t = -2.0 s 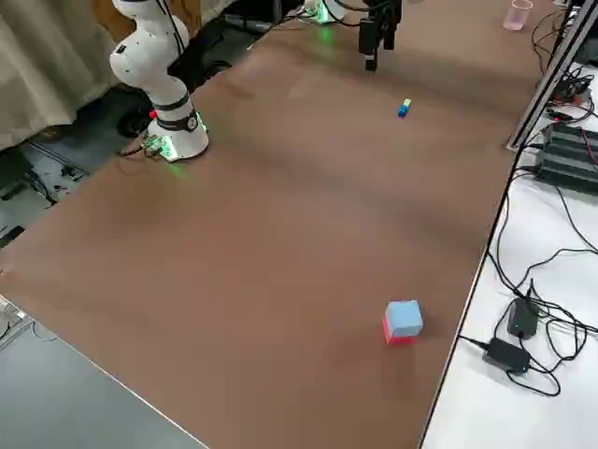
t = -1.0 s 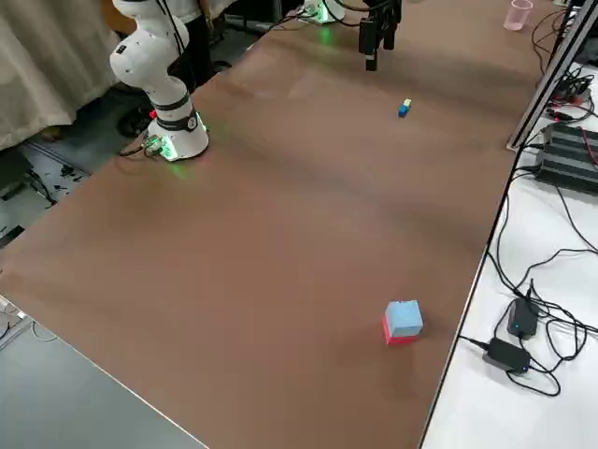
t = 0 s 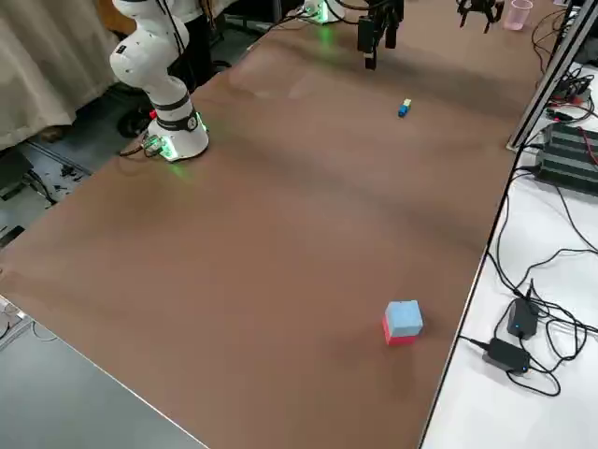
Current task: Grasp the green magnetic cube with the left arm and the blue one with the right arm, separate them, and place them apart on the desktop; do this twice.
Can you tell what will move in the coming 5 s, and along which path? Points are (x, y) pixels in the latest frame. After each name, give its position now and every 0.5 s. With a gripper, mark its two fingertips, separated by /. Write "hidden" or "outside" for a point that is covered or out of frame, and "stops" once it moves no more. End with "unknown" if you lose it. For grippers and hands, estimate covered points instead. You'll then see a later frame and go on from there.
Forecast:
left gripper: (370, 68)/(391, 48) (373, 60)/(397, 44) (376, 52)/(404, 40) (379, 65)/(413, 59) (382, 78)/(421, 78) (386, 89)/(419, 89) (390, 100)/(416, 101) (393, 111)/(413, 112) (396, 112)/(411, 112) stops
right gripper: (461, 27)/(486, 33) (440, 51)/(464, 58) (419, 76)/(443, 83) (410, 84)/(433, 91) (402, 93)/(423, 99) (401, 95)/(421, 102) (400, 98)/(419, 104) (399, 101)/(417, 107) (401, 101)/(415, 106) stops

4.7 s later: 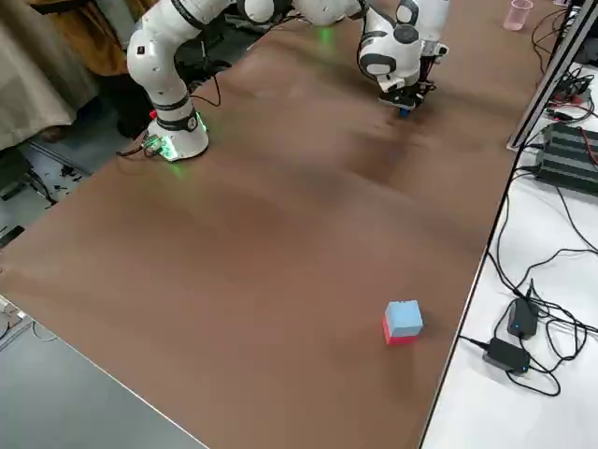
right gripper: (403, 101)/(412, 105) (403, 101)/(412, 105) (403, 101)/(412, 105) (403, 101)/(412, 105) (403, 101)/(412, 105) (403, 101)/(412, 105) (403, 100)/(412, 104) (403, 100)/(412, 104) (403, 100)/(412, 104) (406, 99)/(415, 103) (421, 93)/(430, 96)

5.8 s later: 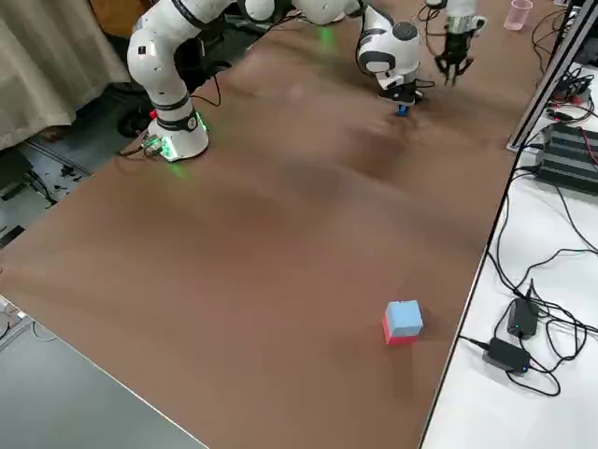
small green magnetic cube: (450, 82) (466, 86) (482, 89) (493, 98) (499, 111) stops
right gripper: (446, 83)/(454, 85) (462, 83)/(472, 82) (478, 82)/(490, 80) (471, 83)/(488, 80) (448, 84)/(472, 83) (431, 89)/(454, 89) (415, 94)/(436, 96) (400, 100)/(418, 103) (397, 102)/(412, 105) stops

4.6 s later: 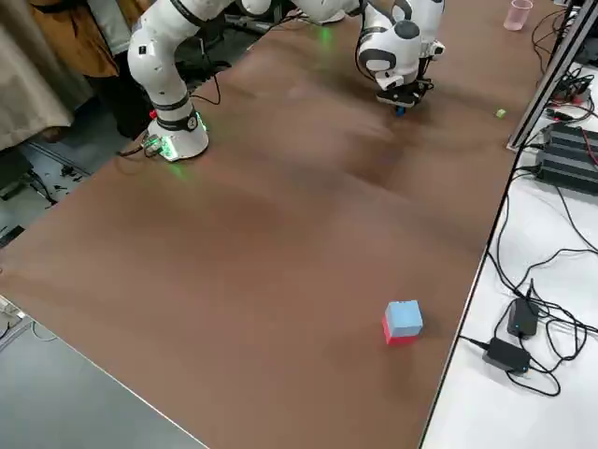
right gripper: (398, 103)/(408, 106) (398, 103)/(408, 106) (398, 103)/(408, 106) (400, 101)/(410, 104) (403, 98)/(412, 101) (397, 80)/(406, 83) (391, 62)/(400, 65) (347, 46)/(367, 53) (364, 52)/(385, 59) (381, 57)/(403, 65) (398, 64)/(420, 72)

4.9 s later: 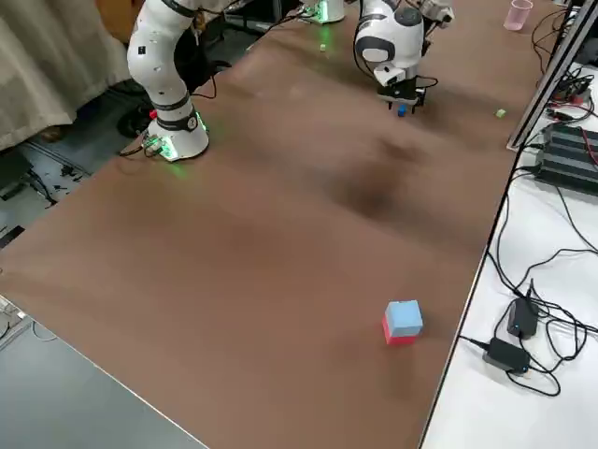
right gripper: (395, 62)/(417, 70) (411, 73)/(432, 81) (412, 84)/(433, 91) (403, 94)/(423, 102) (397, 103)/(415, 110) (398, 105)/(412, 111) (400, 107)/(409, 111) stops

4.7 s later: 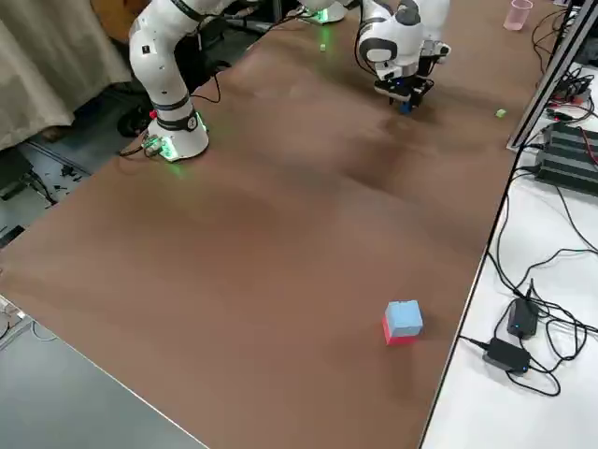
small blue magnetic cube: (407, 108) (408, 105) (408, 102) (408, 100) (406, 100) (405, 99) (404, 103) (400, 107) (394, 106) (388, 105) (390, 112)
small blue magnetic cube: (405, 111) (405, 108) (405, 105) (405, 103) (403, 102) (402, 102) (400, 107) (387, 109) (356, 103) (325, 96) (314, 101)
left gripper: (391, 105)/(411, 109) (390, 104)/(410, 109) (389, 103)/(409, 109) (390, 102)/(408, 108) (393, 102)/(407, 107) (396, 102)/(407, 106) (397, 108)/(406, 111) (384, 111)/(393, 113) (354, 105)/(361, 104) (324, 99)/(329, 95) (316, 101)/(323, 94)
right gripper: (403, 106)/(412, 110) (403, 103)/(412, 107) (404, 100)/(413, 105) (404, 98)/(413, 103) (403, 98)/(412, 102) (401, 97)/(411, 101) (400, 101)/(409, 105) (396, 104)/(406, 108) (390, 103)/(400, 107) (384, 102)/(393, 106) (403, 76)/(419, 81)

